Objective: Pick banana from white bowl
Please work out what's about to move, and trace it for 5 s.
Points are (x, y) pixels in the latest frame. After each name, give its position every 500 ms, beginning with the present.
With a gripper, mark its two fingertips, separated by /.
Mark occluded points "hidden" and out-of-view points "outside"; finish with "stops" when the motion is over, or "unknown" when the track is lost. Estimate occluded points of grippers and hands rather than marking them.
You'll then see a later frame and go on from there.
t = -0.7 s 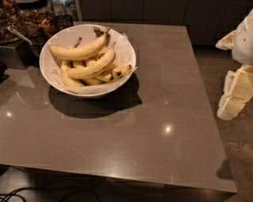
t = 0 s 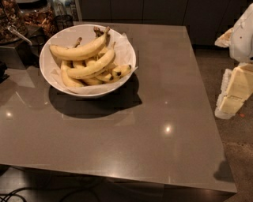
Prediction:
robot gripper: (221, 115)/(216, 43) (195, 110)/(191, 40) (169, 105)/(167, 36) (146, 100)/(144, 33) (130, 95)/(126, 31) (111, 91)/(106, 33) (105, 88)/(99, 36) (102, 86)/(96, 40) (99, 85)/(94, 43) (98, 84)/(93, 52) (96, 80)/(94, 62)

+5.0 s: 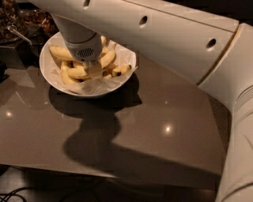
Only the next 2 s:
yellow banana: (94, 67) (96, 65) (98, 64) (98, 62) (100, 63)
robot gripper: (96, 80)/(94, 62) (98, 78)/(95, 62) (99, 76)/(96, 62) (99, 76)/(97, 61) (102, 79)/(100, 62)

